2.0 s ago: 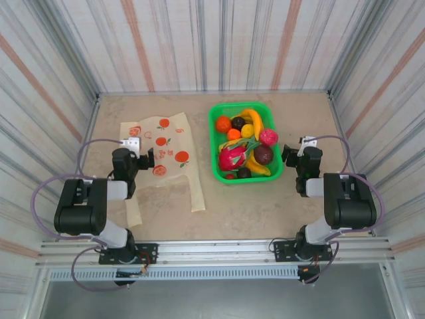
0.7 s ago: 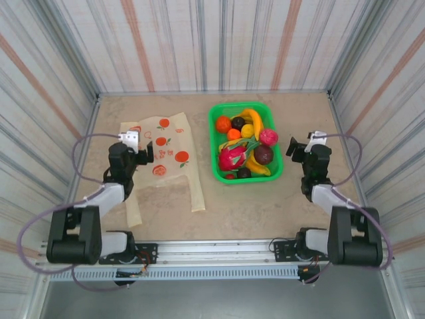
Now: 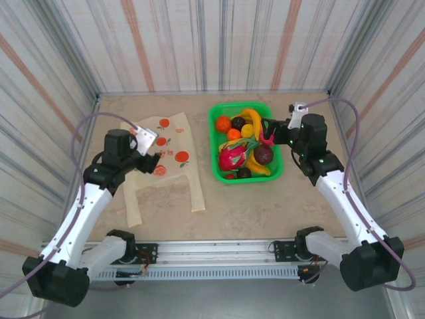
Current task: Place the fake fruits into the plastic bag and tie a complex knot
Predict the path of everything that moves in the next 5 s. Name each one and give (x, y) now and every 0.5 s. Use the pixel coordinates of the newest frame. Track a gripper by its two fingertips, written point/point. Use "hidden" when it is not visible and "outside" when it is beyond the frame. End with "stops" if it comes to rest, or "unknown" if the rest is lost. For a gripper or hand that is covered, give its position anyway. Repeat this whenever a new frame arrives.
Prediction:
plastic bag with orange print: (158, 154) (158, 154) (158, 154) (157, 151) (158, 147) (162, 147) (167, 150) (166, 150) (181, 155) (191, 163) (193, 165)
robot's left gripper: (141, 143)/(160, 155) (163, 169)/(173, 182) (162, 179)/(168, 187) (164, 172)/(165, 173) (157, 140)/(157, 140) (143, 122)/(143, 122) (150, 125)/(150, 125) (152, 126)/(155, 126) (145, 140)/(165, 141) (174, 157)/(192, 154) (184, 159)/(200, 154)
robot's right gripper: (263, 120)/(286, 121) (255, 124)/(278, 124) (256, 124)/(279, 123) (258, 124)/(281, 123) (240, 130)/(260, 127) (213, 158)/(230, 149) (189, 152)/(208, 135) (195, 129)/(196, 129) (202, 121)/(202, 121) (202, 124)/(202, 124) (202, 125)/(202, 125)

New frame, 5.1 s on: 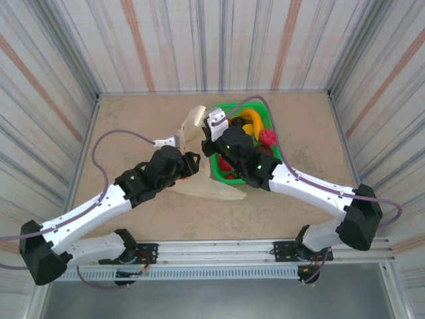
plastic bag with orange print: (194, 165) (181, 154) (175, 152) (171, 152) (167, 154) (164, 157) (169, 154) (175, 147) (173, 154) (177, 149) (180, 143)
robot's left gripper: (185, 161)/(199, 157) (173, 148)/(173, 148) (149, 136)/(149, 136) (154, 138)/(154, 138) (158, 134)/(158, 134) (159, 133)/(159, 133) (156, 135)/(156, 135) (154, 143)/(154, 143) (160, 144)/(160, 144) (171, 137)/(171, 137) (169, 131)/(169, 131)
robot's right gripper: (202, 124)/(202, 124) (211, 125)/(211, 125) (214, 131)/(214, 131) (211, 141)/(226, 130) (222, 154)/(234, 129) (201, 139)/(209, 115) (207, 120)/(210, 111) (209, 96)/(209, 96) (199, 111)/(205, 100) (204, 117)/(218, 98) (249, 125)/(270, 125)

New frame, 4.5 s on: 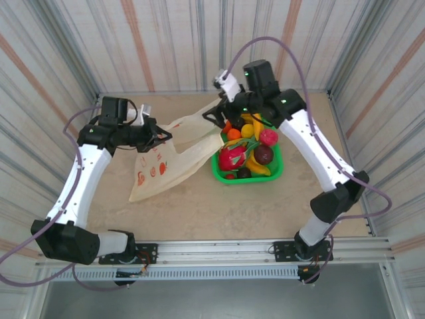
plastic bag with orange print: (177, 149) (180, 143) (182, 140) (182, 141) (182, 142) (185, 144) (189, 145) (191, 148) (192, 150) (194, 152) (195, 153)
round pink fruit: (268, 138) (268, 138) (268, 138) (268, 137) (269, 137) hidden (234, 120) (211, 124) hidden hidden hidden
robot's left gripper: (171, 137)/(171, 137) (169, 131)/(169, 131) (169, 129)/(169, 129) (168, 130)/(168, 130) (169, 132)/(169, 132) (174, 132)/(174, 132) (177, 133)/(177, 133) (182, 132)/(182, 132) (188, 132)/(188, 132) stops
robot's right gripper: (204, 116)/(219, 97) (249, 126)/(270, 126) (260, 134)/(282, 134) (257, 140)/(279, 134) (261, 140)/(276, 135) (260, 126)/(276, 124) (224, 119)/(236, 117) (203, 125)/(214, 123) (192, 136)/(202, 135) (189, 144)/(203, 143) (193, 145)/(208, 144)

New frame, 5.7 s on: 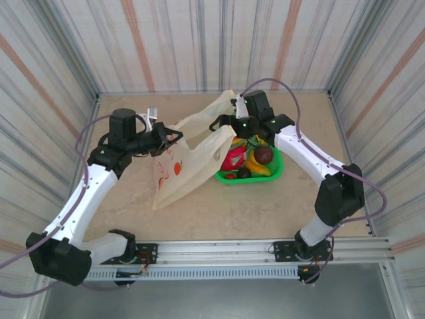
green plastic basket: (246, 143) (246, 143) (246, 143) (246, 143) (246, 143) (242, 137) (244, 134) (243, 133) (247, 136) (250, 137) (251, 137)
pink dragon fruit with green leaves: (236, 156) (236, 156) (236, 156) (234, 157) (234, 157) (232, 151) (232, 148) (233, 147) (241, 147) (256, 141) (253, 132)
round dark red fruit: (264, 154) (264, 154) (264, 154) hidden hidden hidden hidden (261, 144) hidden hidden (268, 148)
robot's right gripper: (210, 128)/(227, 130) (236, 124)/(255, 126) (241, 139)/(260, 151) (227, 151)/(246, 164) (226, 151)/(244, 163) (223, 145)/(241, 157) (224, 142)/(241, 154) (221, 140)/(237, 149) (229, 144)/(246, 153) (248, 133)/(265, 142) (257, 129)/(274, 136)

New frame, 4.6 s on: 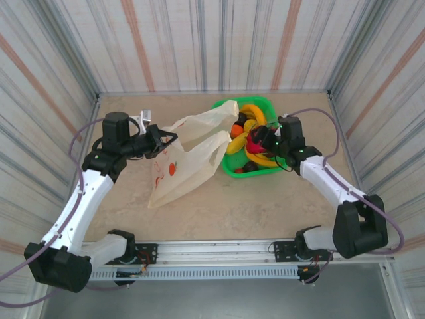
plastic bag with orange print: (191, 153) (191, 153) (190, 152) (189, 152) (189, 150) (190, 151) (192, 156) (192, 154) (192, 152) (192, 152) (186, 163)
pink dragon fruit with green leaves: (260, 140) (252, 131) (222, 123) (201, 131) (197, 132) (197, 136) (196, 142) (195, 144) (195, 143) (196, 143) (185, 164)
robot's left gripper: (176, 137)/(176, 137) (176, 137)/(176, 137) (177, 137)/(177, 137) (177, 137)/(177, 137) (177, 137)/(177, 137) (177, 137)/(177, 137) (183, 139)/(183, 139) (185, 138)/(185, 138) (185, 139)/(185, 139) (184, 141)/(184, 141) (183, 142)/(183, 142)
robot's right gripper: (252, 132)/(269, 142) (250, 129)/(267, 135) (210, 121)/(228, 121) (188, 141)/(205, 138) (184, 142)/(203, 138) (185, 153)/(202, 143) (187, 164)/(198, 146) (186, 169)/(194, 149) (187, 167)/(194, 146) (189, 161)/(196, 140) (189, 153)/(197, 132)

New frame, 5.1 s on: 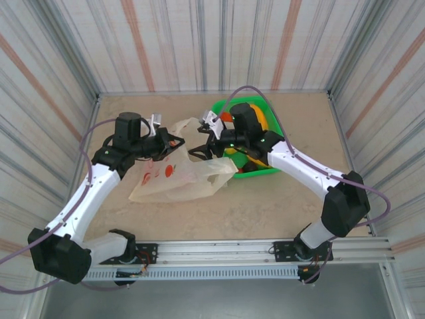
round dark red fruit: hidden hidden (268, 148) (269, 148) (269, 149) (268, 150) (269, 142) (243, 147) (212, 150) (195, 150) hidden
robot's right gripper: (190, 152)/(198, 131) (211, 135)/(226, 121) (250, 131)/(272, 129) (257, 145)/(278, 142) (257, 150)/(276, 146) (258, 152)/(273, 148) (258, 142)/(275, 139) (237, 145)/(251, 141) (205, 158)/(217, 153) (182, 154)/(193, 148) (177, 157)/(192, 150)

